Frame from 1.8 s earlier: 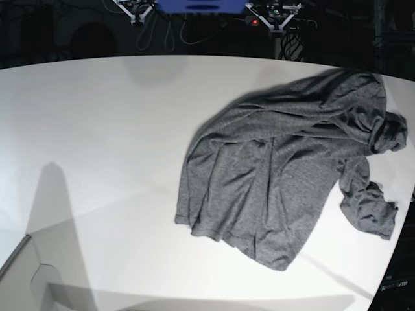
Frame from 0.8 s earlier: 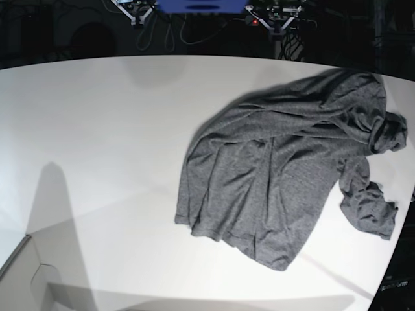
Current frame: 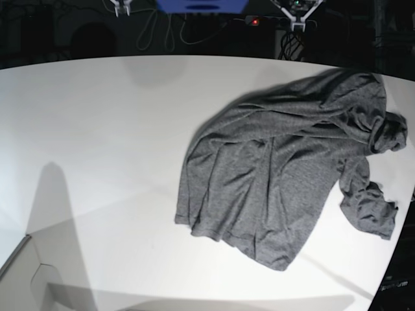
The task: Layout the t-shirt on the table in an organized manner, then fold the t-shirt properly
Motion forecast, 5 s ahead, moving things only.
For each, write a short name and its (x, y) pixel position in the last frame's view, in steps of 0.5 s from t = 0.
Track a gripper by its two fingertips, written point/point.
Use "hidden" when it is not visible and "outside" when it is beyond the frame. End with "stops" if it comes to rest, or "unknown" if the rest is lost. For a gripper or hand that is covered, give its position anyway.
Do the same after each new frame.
grey long-sleeved t-shirt: (292, 163) (292, 163) (292, 163) (292, 163) (292, 163) (292, 163) (292, 163) (292, 163) (271, 181) (252, 194) (248, 195)
robot's left gripper: (287, 4)/(287, 4) (299, 2)/(299, 2) (320, 29)/(320, 29) (360, 47)/(360, 47) (399, 64)/(379, 74) (407, 85)/(392, 100) (403, 82)/(389, 98) (402, 73)/(388, 89) (401, 73)/(387, 89) (400, 86)/(385, 102) (387, 93)/(370, 108)
robot's right gripper: outside outside (100, 41)/(99, 42) (102, 72)/(95, 73) (128, 83)/(103, 87) (140, 98)/(115, 102) (215, 127)/(192, 137) (226, 136)/(205, 144) (145, 192)/(142, 192) (81, 234)/(79, 233) (83, 221)/(60, 212)

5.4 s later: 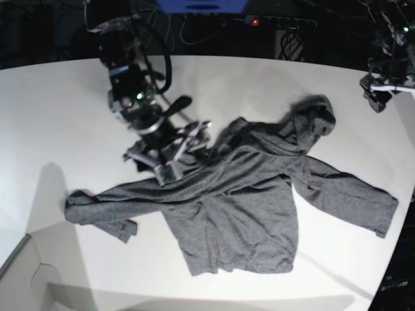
grey long-sleeved t-shirt: (245, 196) (245, 196) (239, 189) (233, 183) (228, 176) (211, 179) (202, 175) (202, 175) (202, 175) (200, 174) (194, 170)
robot's left gripper: (392, 94)/(375, 109) (401, 92)/(385, 107) (400, 91)/(384, 107) (401, 101)/(385, 117) (382, 119)/(364, 133) (372, 125)/(353, 138) (368, 150)/(347, 161) (371, 155)/(355, 169) (363, 170)/(345, 182) (356, 170)/(355, 170) (376, 143)/(376, 143)
robot's right gripper: (194, 169)/(165, 178) (241, 110)/(217, 125) (254, 122)/(230, 136) (210, 129)/(208, 130) (116, 153)/(114, 153) (57, 165)/(55, 164) (47, 158)/(33, 153) (70, 149)/(50, 147) (83, 141)/(62, 140) (112, 125)/(91, 127) (109, 115)/(95, 116)

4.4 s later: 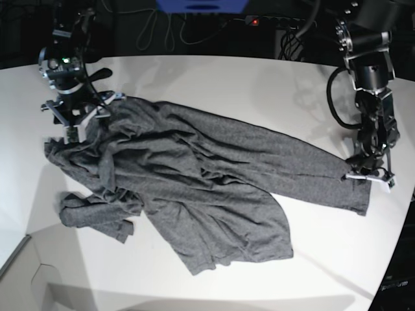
grey long-sleeved t-shirt: (202, 175) (196, 171) (190, 166) (188, 158) (187, 153) (187, 153) (187, 153) (191, 152) (209, 150) (239, 149) (241, 147)
robot's left gripper: (355, 173)/(355, 174) (369, 149)/(369, 149) (390, 152)/(390, 153) (384, 144)/(384, 144) (393, 153)/(380, 163) (323, 205)/(309, 215) (281, 219)/(264, 225) (278, 221)/(277, 221) (336, 205)/(336, 206) (389, 157)/(389, 158) (394, 141)/(382, 152)
robot's right gripper: (103, 130)/(82, 131) (113, 116)/(93, 117) (59, 106)/(58, 106) (68, 85)/(66, 84) (79, 82)/(70, 81) (80, 84)/(69, 83) (81, 84)/(66, 83) (78, 89)/(62, 88) (74, 97)/(58, 96) (75, 101)/(59, 100) (100, 134)/(75, 134)

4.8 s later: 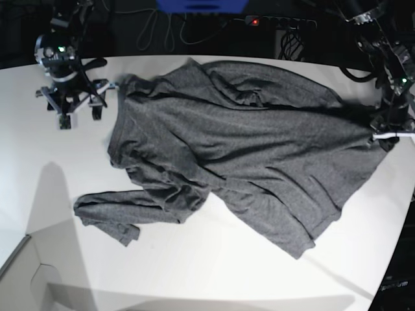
grey long-sleeved t-shirt: (242, 147) (239, 147) (236, 148) (218, 140) (207, 138) (196, 136) (190, 135) (194, 134) (203, 133) (209, 134) (213, 134)
robot's left gripper: (390, 148)/(387, 151) (407, 143)/(396, 155) (397, 138)/(387, 151) (387, 143)/(377, 155) (364, 172)/(351, 182) (314, 194)/(299, 202) (301, 198)/(286, 204) (313, 185)/(312, 185) (347, 151)/(347, 151) (361, 150)/(360, 151) (373, 176)/(359, 186)
robot's right gripper: (97, 114)/(77, 115) (124, 159)/(97, 162) (121, 157)/(107, 159) (53, 148)/(51, 147) (32, 145)/(29, 144) (29, 152)/(12, 145) (63, 138)/(44, 134) (66, 133)/(47, 129) (79, 125)/(59, 122) (101, 114)/(80, 114) (103, 117)/(83, 116)

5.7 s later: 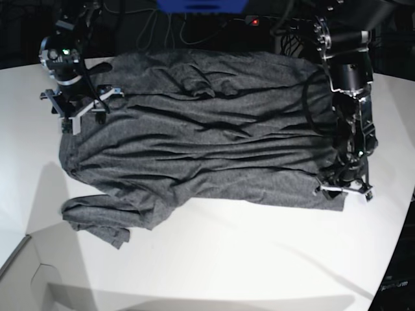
robot's left gripper: (341, 188)/(328, 197) (340, 192)/(327, 202) (340, 188)/(327, 197) (337, 187)/(327, 194) (336, 203)/(335, 203) (336, 203)/(335, 203) (338, 196)/(331, 201) (339, 197)/(332, 202) (352, 196)/(345, 202) (354, 199)/(348, 205) (350, 202)/(343, 208)

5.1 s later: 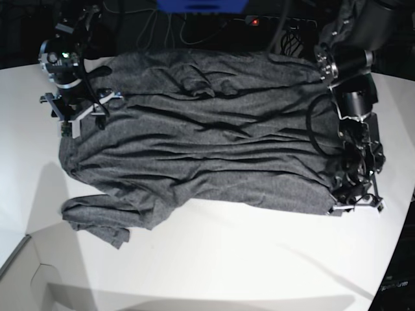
grey long-sleeved t-shirt: (215, 135) (215, 135) (215, 135) (215, 135) (215, 135) (215, 135) (215, 135) (215, 136) (218, 140) (225, 144) (230, 146)
robot's left gripper: (347, 203)/(341, 209) (345, 202)/(339, 208) (344, 208)/(344, 208) (351, 217)/(341, 225) (343, 208)/(332, 216) (343, 204)/(333, 212) (343, 200)/(332, 208) (337, 207)/(337, 207) (338, 253)/(338, 253) (345, 262)/(344, 263) (360, 262)/(351, 272)

